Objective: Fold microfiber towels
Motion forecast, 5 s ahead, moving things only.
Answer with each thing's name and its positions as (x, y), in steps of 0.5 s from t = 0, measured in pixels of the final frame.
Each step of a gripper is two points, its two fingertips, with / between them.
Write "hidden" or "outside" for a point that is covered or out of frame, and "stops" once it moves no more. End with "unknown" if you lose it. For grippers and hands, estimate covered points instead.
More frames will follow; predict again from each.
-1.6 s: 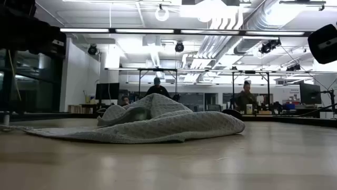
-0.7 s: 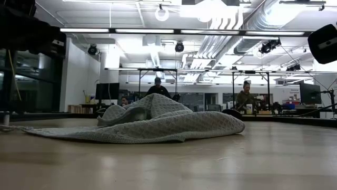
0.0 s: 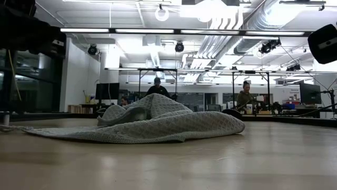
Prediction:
robot's left gripper: (55, 37)/(43, 33) (55, 37)/(43, 33) (57, 40)/(47, 33) (61, 41)/(52, 33) (76, 51)/(71, 44) (104, 45)/(100, 39) (107, 64)/(104, 61) (92, 92)/(90, 91) (95, 90)/(92, 89) stops
robot's right gripper: outside outside outside outside (278, 29)/(271, 40) (250, 51)/(247, 58) (201, 63)/(200, 67) (178, 90)/(180, 91) (173, 102)/(176, 104) (177, 104)/(180, 105) (177, 112)/(180, 114)

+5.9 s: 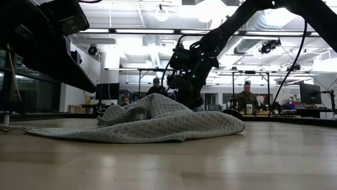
robot's left gripper: (94, 90)/(91, 89) (93, 91)/(90, 90) (92, 92)/(90, 90) (92, 92)/(89, 90) (91, 92)/(88, 90) (90, 93)/(87, 90) (90, 107)/(85, 108) (101, 120)/(97, 125) (106, 120)/(104, 125) (102, 128)/(102, 129) (103, 99)/(103, 99)
robot's right gripper: (176, 117)/(179, 119) (177, 122)/(180, 124) (176, 123)/(179, 125) (178, 124)/(178, 124) (176, 120)/(176, 120) (181, 110)/(181, 110) (180, 110)/(180, 110) (180, 110)/(180, 110) (179, 110)/(179, 110) (178, 109)/(178, 109) (177, 102)/(177, 102)

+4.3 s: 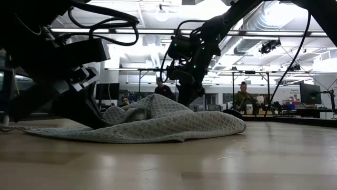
grey waffle-weave towel: (153, 123) (153, 123) (153, 118) (158, 111) (169, 98) (170, 86) (175, 81) (176, 79) (176, 78) (175, 78) (175, 69)
robot's left gripper: (102, 128)/(102, 129) (105, 114)/(105, 114) (102, 75)/(102, 75) (104, 60)/(104, 60) (106, 59)/(106, 59) (109, 34)/(109, 34) (115, 31)/(115, 31) (124, 23)/(124, 23) (120, 30)/(120, 30) (118, 19)/(118, 19) outside
robot's right gripper: (179, 110)/(179, 110) (175, 108)/(175, 108) (182, 85)/(182, 85) (205, 71)/(205, 71) (224, 42)/(224, 42) (229, 25)/(229, 25) (229, 25)/(229, 25) (231, 28)/(231, 28) (230, 29)/(230, 29) (229, 23)/(229, 23) (245, 2)/(245, 2)

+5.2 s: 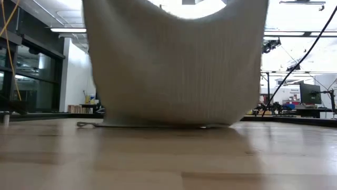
grey waffle-weave towel: (175, 63) (168, 79) (157, 110) (137, 124) (135, 126) stops
robot's left gripper: outside outside (93, 32)/(93, 32) (104, 66)/(104, 66) (102, 77)/(102, 77) (101, 81)/(101, 81) stops
robot's right gripper: outside outside (250, 19)/(250, 19) (239, 38)/(239, 38) (227, 48)/(227, 48) (224, 52)/(224, 52) (208, 87)/(208, 87) (197, 94)/(198, 97) (193, 104)/(197, 109) (195, 106)/(199, 110) (195, 111)/(199, 115)

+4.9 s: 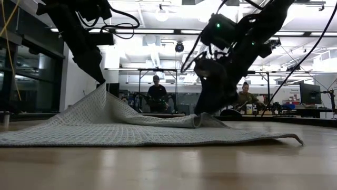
grey waffle-weave towel: (133, 127) (133, 127) (134, 126) (134, 126) (134, 126) (135, 126) (136, 127) (144, 127) (156, 127) (159, 128) (159, 131)
robot's left gripper: (103, 82)/(103, 82) (103, 82)/(103, 82) (103, 82)/(103, 82) (103, 82)/(103, 82) (103, 82)/(103, 82) (103, 82)/(103, 82) (103, 82)/(103, 82) (114, 92)/(114, 92) (123, 98)/(123, 98) (123, 100)/(123, 101) (121, 98)/(122, 100)
robot's right gripper: (196, 112)/(201, 116) (195, 111)/(197, 113) (192, 109)/(193, 109) (191, 107)/(192, 108) (187, 104)/(188, 105) (187, 105)/(188, 105) (190, 104)/(191, 104) (204, 107)/(204, 107) (220, 108)/(220, 108) (216, 106)/(217, 106) (212, 106)/(216, 105)

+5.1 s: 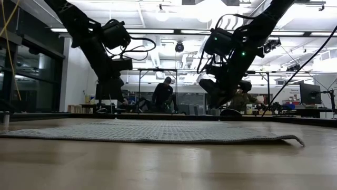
robot's left gripper: (121, 98)/(122, 100) (121, 91)/(121, 93) (107, 94)/(103, 97) (99, 101)/(94, 103) (94, 104)/(89, 106) (93, 105)/(88, 106) (93, 105)/(88, 106) (93, 105)/(88, 106) (96, 122)/(91, 125) (99, 117)/(94, 120) (99, 118)/(95, 118)
robot's right gripper: (210, 107)/(215, 106) (202, 109)/(206, 109) (219, 95)/(219, 95) (234, 102)/(232, 102) (232, 104)/(230, 105) (233, 116)/(231, 116) (231, 119)/(230, 118) (233, 129)/(231, 128) stops

